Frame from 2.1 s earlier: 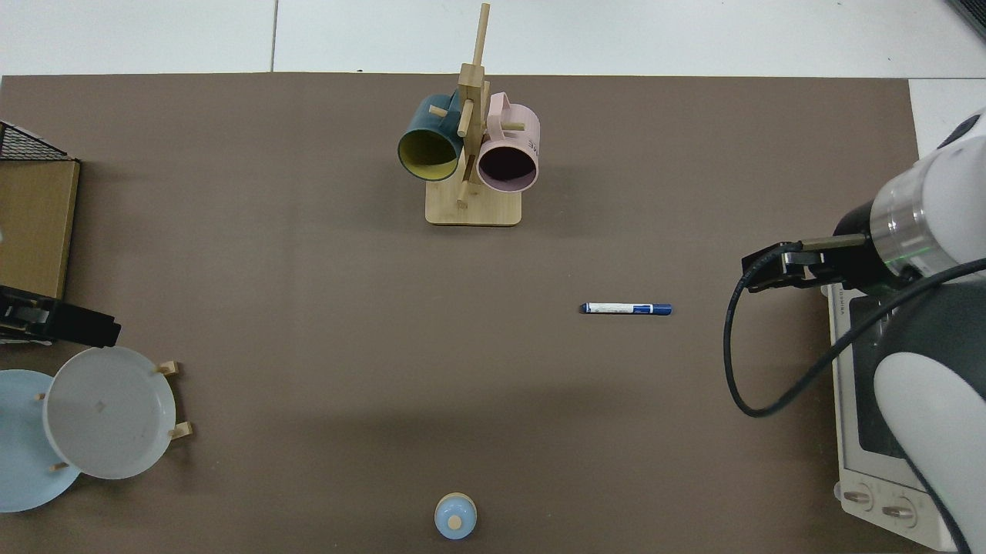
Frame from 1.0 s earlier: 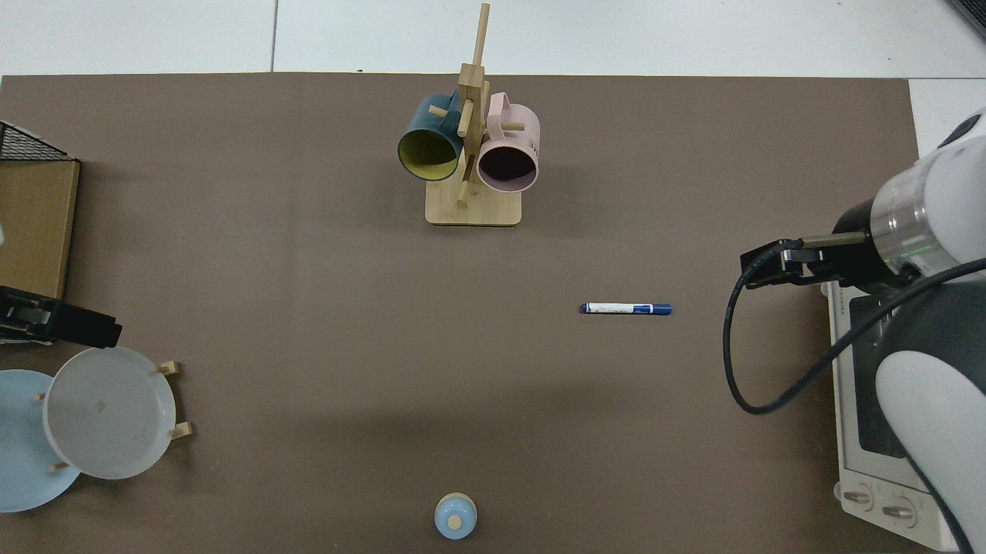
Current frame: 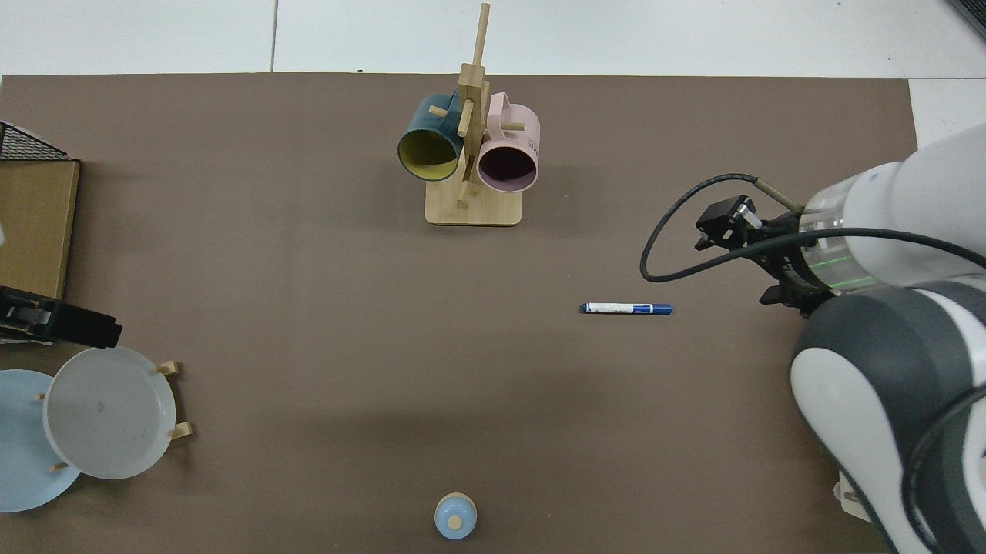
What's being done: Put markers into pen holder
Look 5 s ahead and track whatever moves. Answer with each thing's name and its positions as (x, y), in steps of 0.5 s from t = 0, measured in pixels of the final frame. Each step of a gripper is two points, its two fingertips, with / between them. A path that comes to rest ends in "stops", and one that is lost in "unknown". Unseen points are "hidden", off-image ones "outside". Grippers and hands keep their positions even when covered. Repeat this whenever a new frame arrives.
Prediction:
blue and white marker: (626, 309) (626, 309) (626, 309) (626, 309) (626, 309) (626, 306) (627, 303) (644, 307) (667, 328) (603, 359) (407, 411)
left gripper: (119, 328)/(114, 342) (123, 336)/(117, 350) (125, 339)/(119, 353) (127, 340)/(120, 354) (129, 343)/(122, 357) (132, 345)/(126, 359) (133, 346)/(126, 360) (133, 346)/(127, 360) (135, 346)/(129, 360) (139, 347)/(132, 363) (148, 360)/(123, 383)
right gripper: (699, 228)/(724, 271) (652, 259)/(663, 314) (639, 271)/(649, 324) (637, 277)/(645, 326) (636, 282)/(643, 323) (636, 291)/(641, 314) (639, 294)/(642, 308) (656, 298)/(659, 312) (684, 317)/(687, 331) (619, 346)/(624, 360) (425, 401)/(428, 414)

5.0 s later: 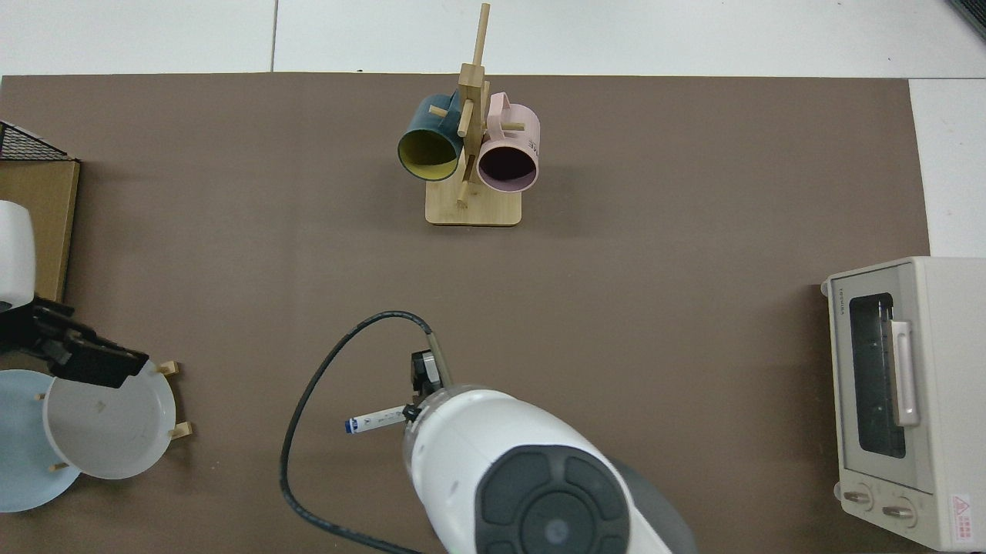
blue and white marker: (408, 412) (366, 381) (349, 359) (352, 350) (358, 343) (365, 334) (367, 331) (370, 327) (345, 329) (277, 330) (217, 318)
left gripper: (146, 360)/(122, 383) (193, 358)/(163, 388) (254, 323)/(249, 394) (301, 307)/(308, 389) (325, 311)/(327, 375) (339, 322)/(340, 351) (342, 326)/(344, 342) (342, 324)/(345, 339) (316, 327)/(319, 341) (249, 328)/(252, 342) (189, 317)/(192, 331)
right gripper: (427, 402)/(430, 415) (385, 372)/(387, 385) (369, 350)/(370, 364) (372, 341)/(374, 354) (378, 334)/(380, 347) (385, 325)/(386, 338) (387, 321)/(388, 337) (416, 286)/(426, 346) (529, 245)/(562, 310) (651, 238)/(667, 275) (697, 240)/(702, 267)

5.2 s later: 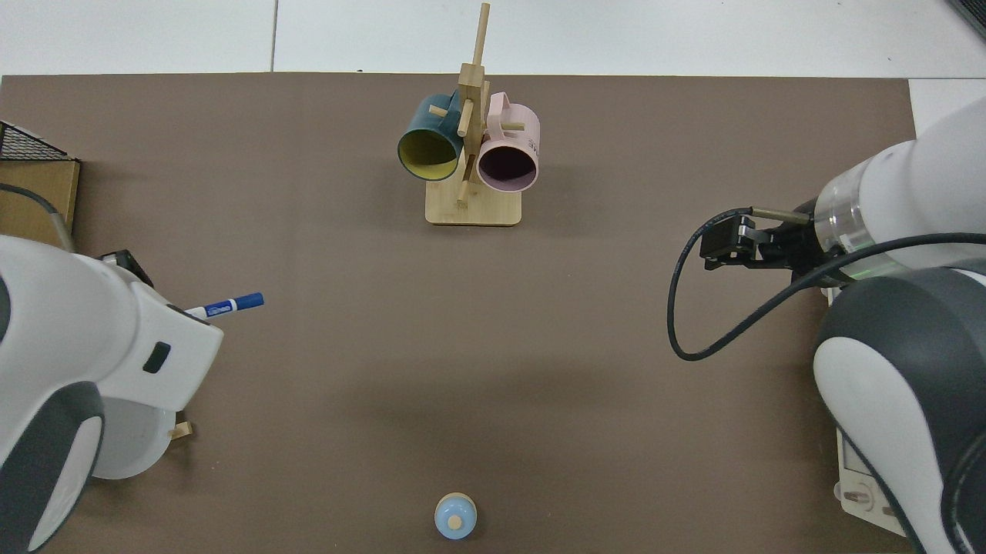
blue and white marker: (200, 312) (0, 245) hidden hidden hidden hidden hidden hidden hidden hidden hidden
right gripper: (703, 240)/(707, 266) (744, 232)/(747, 257) (763, 223)/(767, 249) (790, 222)/(793, 251) (817, 252)/(818, 279) (806, 284)/(807, 309) (796, 280)/(797, 305) (786, 257)/(788, 283) (775, 243)/(776, 271) stops

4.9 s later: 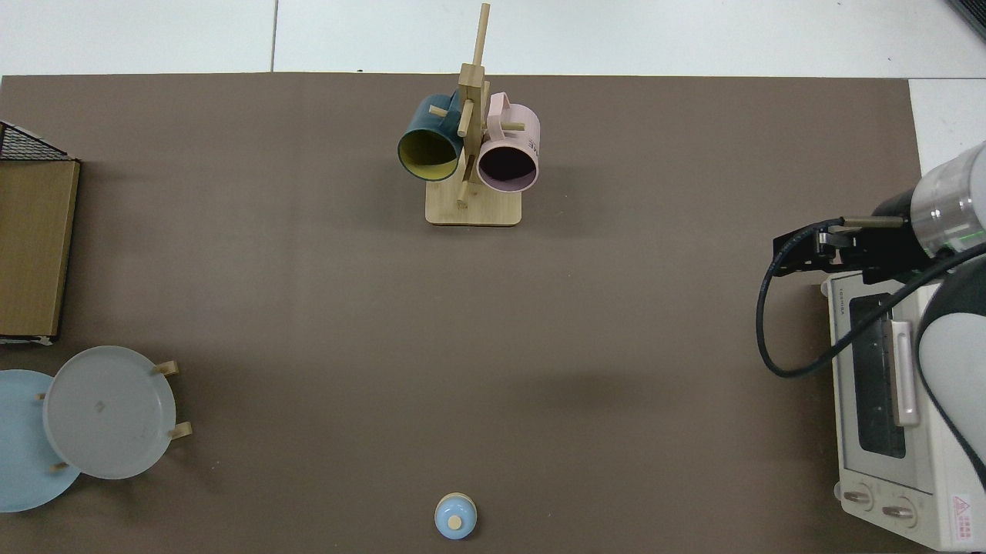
left gripper: outside outside outside outside outside outside outside outside outside (127, 290)/(121, 306) (141, 274)/(137, 290)

